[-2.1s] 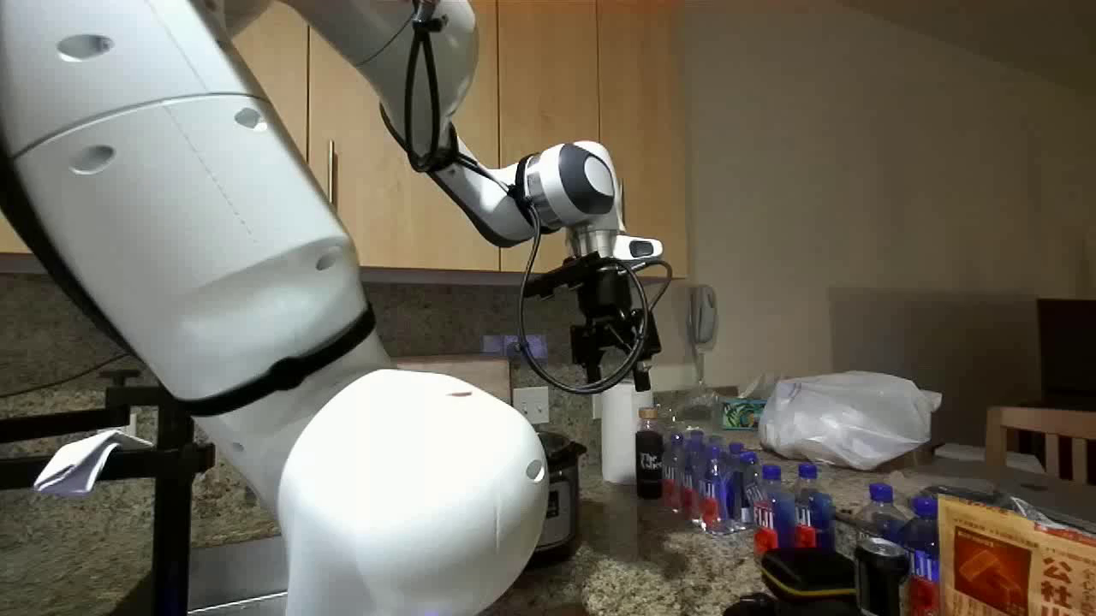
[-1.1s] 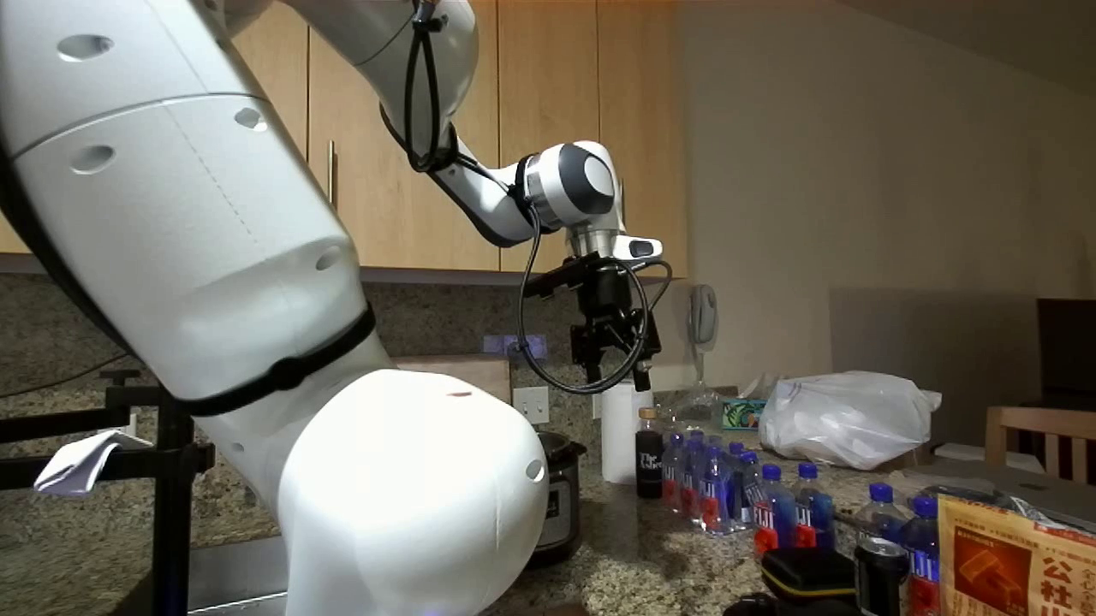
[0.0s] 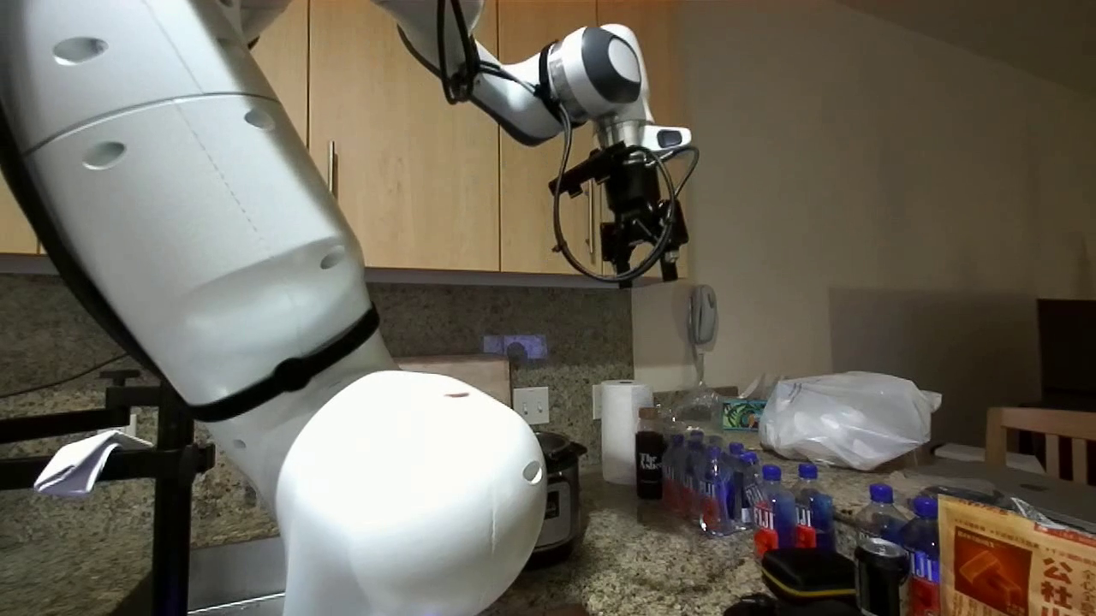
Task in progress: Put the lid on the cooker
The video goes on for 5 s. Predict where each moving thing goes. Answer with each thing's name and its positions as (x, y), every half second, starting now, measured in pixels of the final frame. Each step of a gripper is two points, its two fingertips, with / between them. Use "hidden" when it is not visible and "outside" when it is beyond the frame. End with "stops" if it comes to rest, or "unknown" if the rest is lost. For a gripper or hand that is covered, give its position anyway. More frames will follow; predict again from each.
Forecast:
gripper: (669, 281)/(629, 288) (714, 283)/(674, 290) (722, 294)/(682, 299) (793, 370)/(750, 363) (861, 491)/(811, 467) (866, 520)/(815, 494) (879, 550)/(825, 518) outside/(837, 585) outside/(782, 600) outside/(772, 583) outside/(785, 587)

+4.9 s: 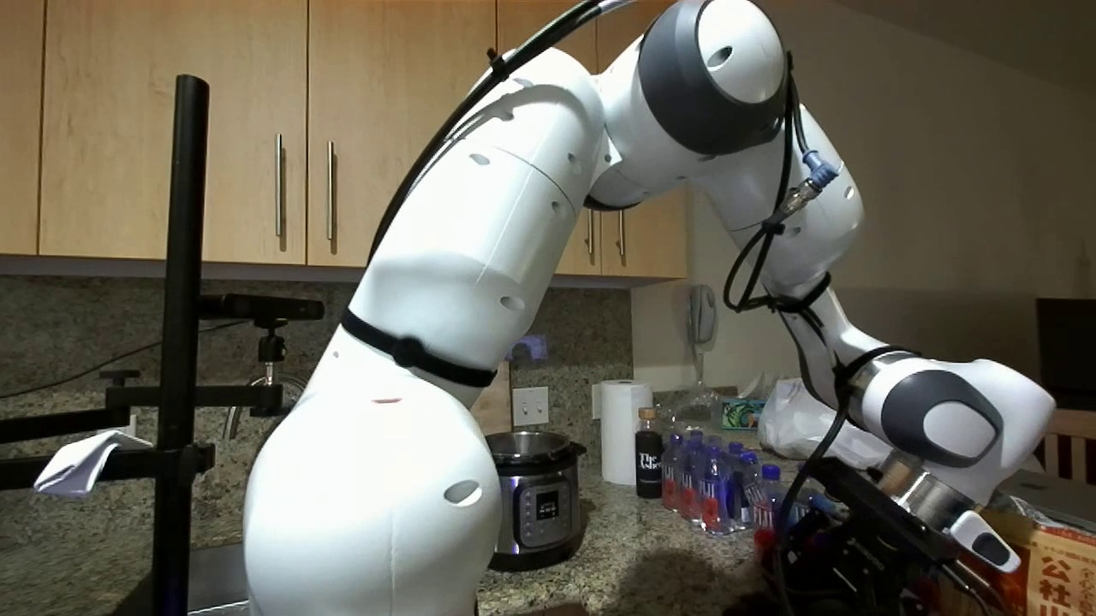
black cooker lid: (805, 614) (805, 614) (805, 614) (805, 614) (802, 614) (795, 614) (783, 614) (767, 614) (753, 614) stops
gripper: outside/(789, 587) outside/(766, 581) outside/(768, 581) outside/(755, 565) outside/(753, 565) outside/(757, 583) (753, 602)/(748, 593) (740, 594)/(738, 589) (722, 577)/(720, 572) (720, 588)/(717, 584) (719, 592)/(716, 587)

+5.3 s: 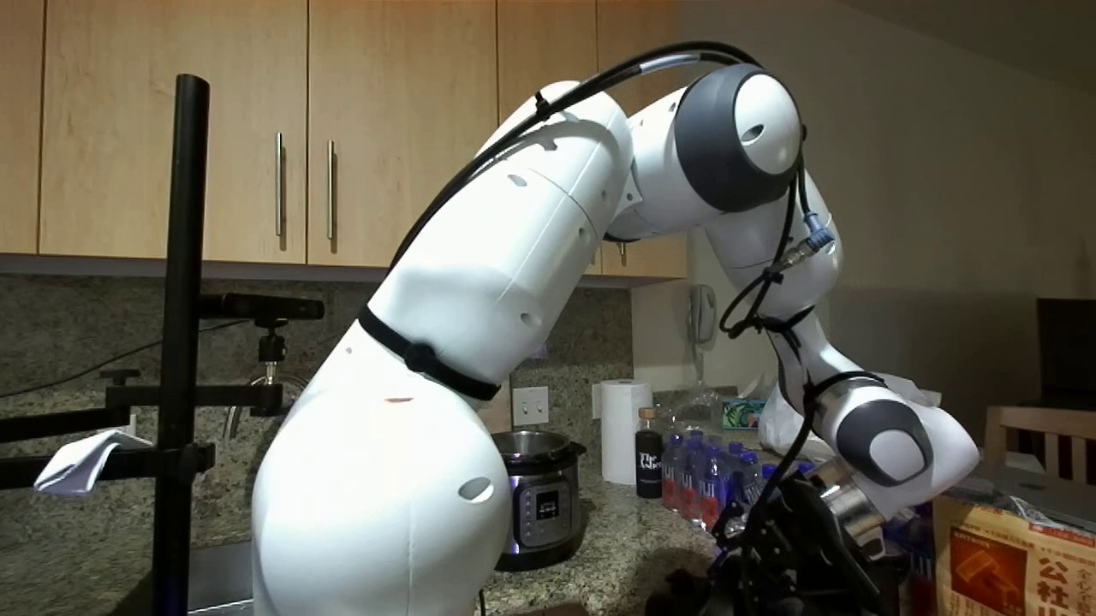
black cooker lid: (743, 614) (741, 604) (735, 579) (721, 548) (729, 587) (699, 558) (679, 532) (669, 508) (660, 492) (652, 491) (629, 455)
gripper: (709, 577)/(707, 573) (702, 559)/(700, 556) (696, 528)/(694, 525) (681, 496)/(678, 493) (696, 530)/(694, 526) (671, 529)/(668, 525) (650, 459)/(648, 456) (635, 448)/(633, 445) (636, 448)/(634, 445) (625, 452)/(623, 449) (608, 418)/(606, 415)

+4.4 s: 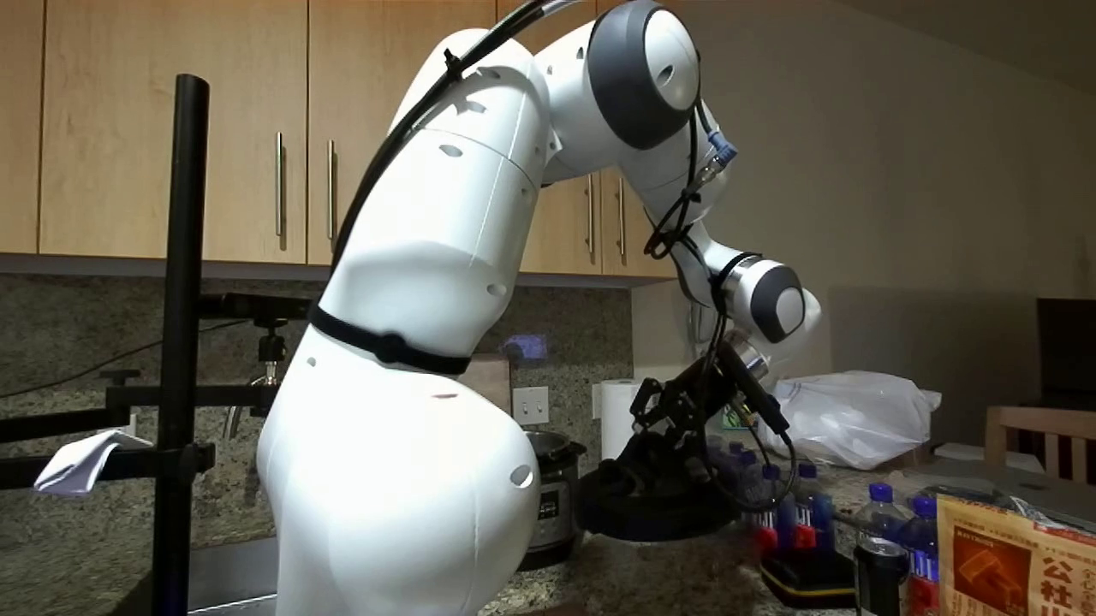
black cooker lid: (656, 498) (635, 463) (600, 426) (571, 405) (559, 399) (552, 405) (550, 419) (546, 420) (536, 423) (525, 426) (518, 425)
gripper: (630, 454)/(628, 451) (612, 426)/(610, 423) (580, 388)/(578, 385) (554, 370)/(553, 368) (539, 372)/(538, 370) (542, 379)/(540, 377) (537, 390)/(536, 388) (543, 394)/(542, 392) (531, 407)/(529, 405) (524, 406)/(523, 404) (510, 400)/(509, 398)

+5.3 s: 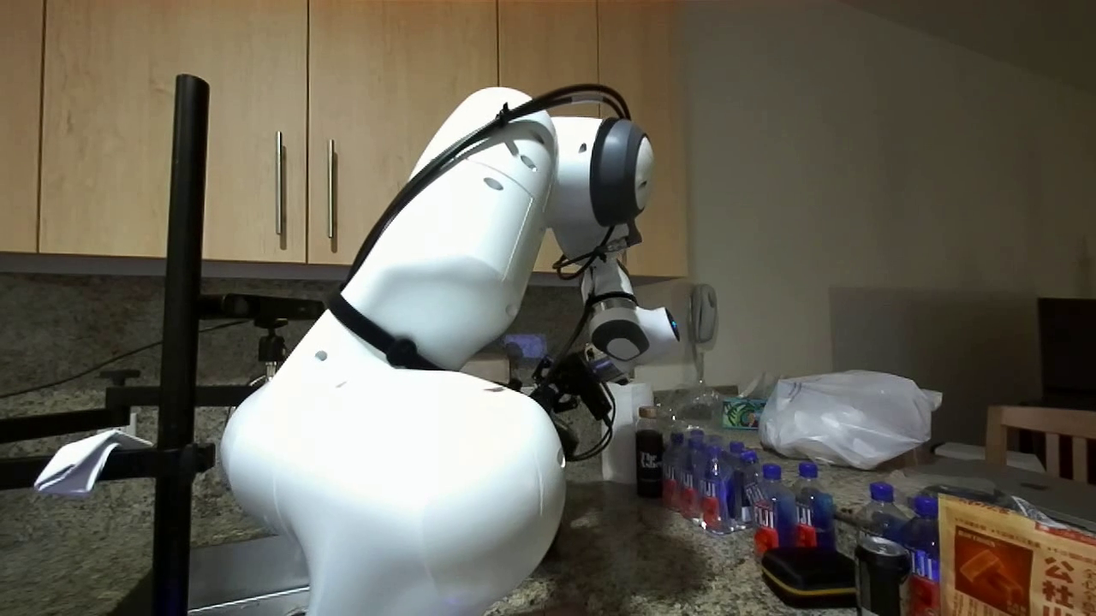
black cooker lid: (517, 421) (563, 412) (529, 407) (519, 422) (517, 429) stops
gripper: (531, 398)/(530, 396) (553, 379)/(551, 377) (522, 373)/(521, 371) (508, 398)/(507, 396) (495, 406)/(494, 404) (488, 408)/(487, 405) (485, 409)/(484, 407) (481, 410)/(480, 408) (479, 409)/(478, 407) (486, 410)/(484, 408) (489, 410)/(488, 408)

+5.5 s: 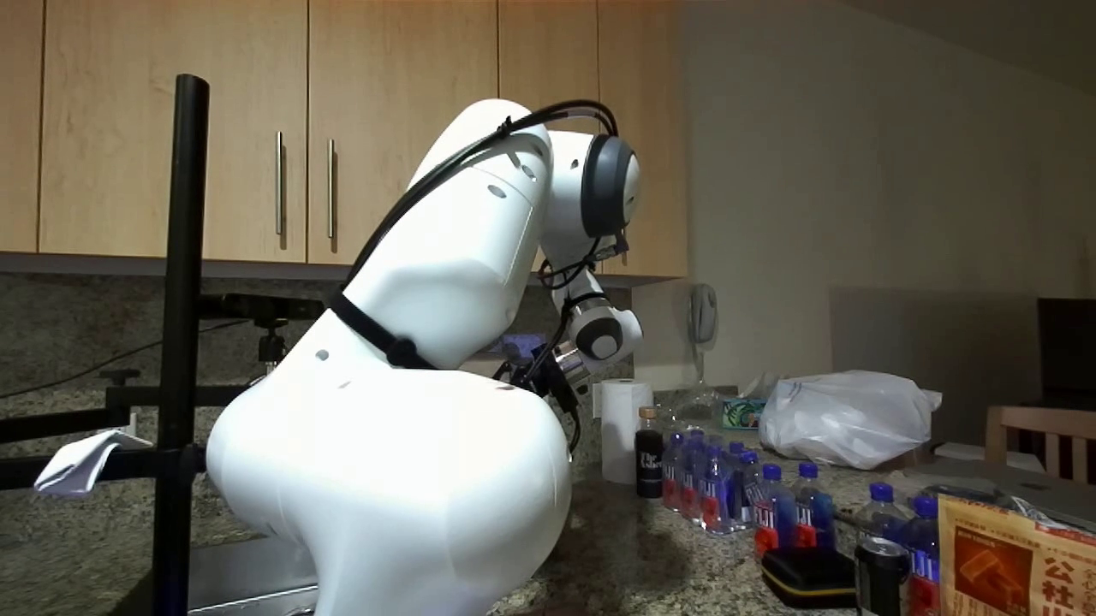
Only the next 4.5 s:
gripper: (484, 410)/(483, 408) (487, 410)/(486, 407) (493, 411)/(487, 400) (511, 411)/(497, 383) (534, 412)/(516, 375) (559, 381)/(538, 346) (624, 381)/(594, 347) (688, 396)/(641, 374) (741, 389)/(684, 384) (749, 390)/(690, 389)

